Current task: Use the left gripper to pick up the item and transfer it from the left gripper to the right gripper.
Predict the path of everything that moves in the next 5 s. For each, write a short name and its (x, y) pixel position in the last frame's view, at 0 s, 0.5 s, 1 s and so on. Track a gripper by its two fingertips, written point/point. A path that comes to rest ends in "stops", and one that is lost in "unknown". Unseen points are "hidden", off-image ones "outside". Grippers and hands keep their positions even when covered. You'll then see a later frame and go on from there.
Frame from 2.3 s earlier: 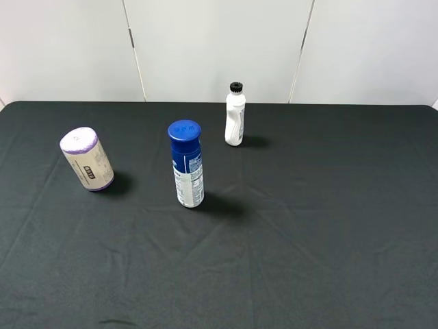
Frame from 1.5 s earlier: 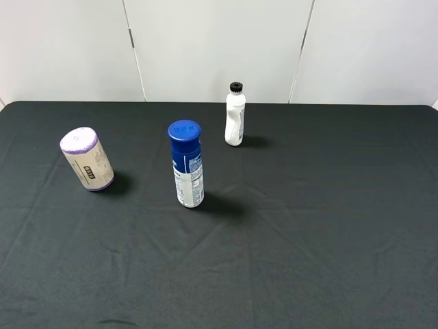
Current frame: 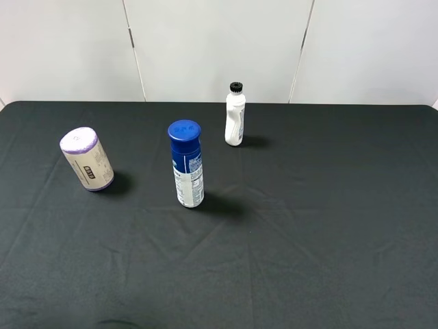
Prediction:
purple bag roll with beige label: (87, 159) (87, 159) (87, 159) (87, 159) (87, 159) (87, 159) (87, 159) (85, 149) (80, 126) (75, 103) (107, 86)
left gripper: outside outside outside (77, 119)/(15, 113) (94, 134)/(36, 128) (104, 156)/(50, 148) (107, 164)/(57, 156) (105, 157)/(60, 149) (97, 132)/(56, 126) (89, 107)/(53, 102) (119, 86)/(87, 90)

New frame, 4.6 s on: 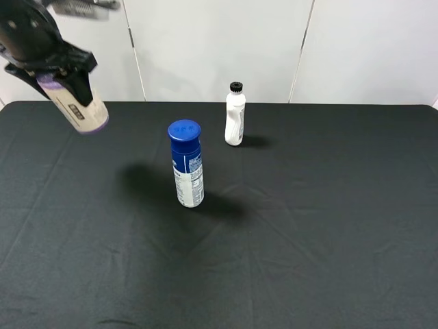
purple bag roll with beige label: (74, 100) (111, 84) (153, 69) (203, 59) (233, 70) (263, 81) (276, 86) (274, 88) (263, 94) stops
left gripper: (88, 104)/(53, 99) (123, 84)/(91, 89) (163, 64)/(134, 80) (211, 50)/(182, 73) (240, 59)/(211, 84) (269, 67)/(239, 95) (282, 71)/(252, 99) (280, 72)/(250, 101) (273, 82)/(243, 105) stops
right gripper: outside outside outside outside outside (424, 136)/(437, 60) (373, 120)/(423, 47) (302, 122)/(343, 56) (274, 126)/(311, 63) (255, 135)/(290, 72) (245, 138)/(280, 75)

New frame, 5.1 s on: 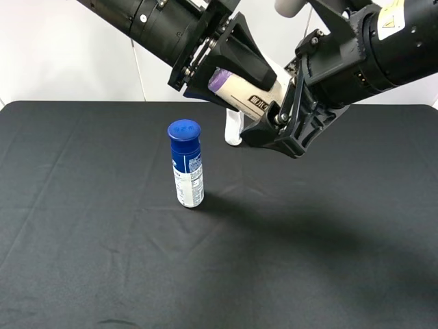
left gripper: (272, 84)/(242, 106) (270, 88)/(241, 109) (271, 88)/(241, 110) (287, 70)/(236, 104) (288, 53)/(234, 90) (219, 5)/(186, 56) outside outside outside outside outside
right gripper: (244, 138)/(279, 75) (246, 133)/(273, 85) (248, 131)/(272, 88) (248, 135)/(273, 90) (248, 135)/(273, 90) (248, 135)/(273, 90) (246, 135)/(272, 91) (244, 136)/(271, 91) stops

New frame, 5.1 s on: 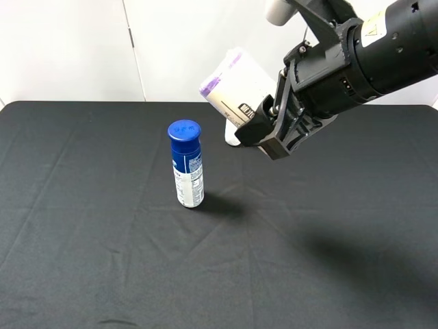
purple bag roll with beige label: (256, 99) (272, 122) (313, 149) (313, 170) (308, 179) (306, 184) (305, 190) stops
right gripper: (238, 138)/(268, 94) (255, 155)/(286, 115) (295, 172)/(326, 140) (298, 190)/(326, 163) (294, 197)/(322, 172) (291, 199)/(323, 173) (286, 201)/(331, 169) (286, 202)/(332, 169) (292, 185)/(342, 153) (308, 174)/(358, 141) (340, 179)/(392, 141)

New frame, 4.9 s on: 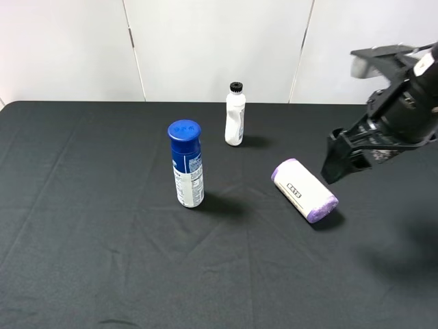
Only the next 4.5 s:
right gripper: (326, 180)/(377, 144) (381, 173)/(437, 130) outside outside outside outside outside outside outside outside

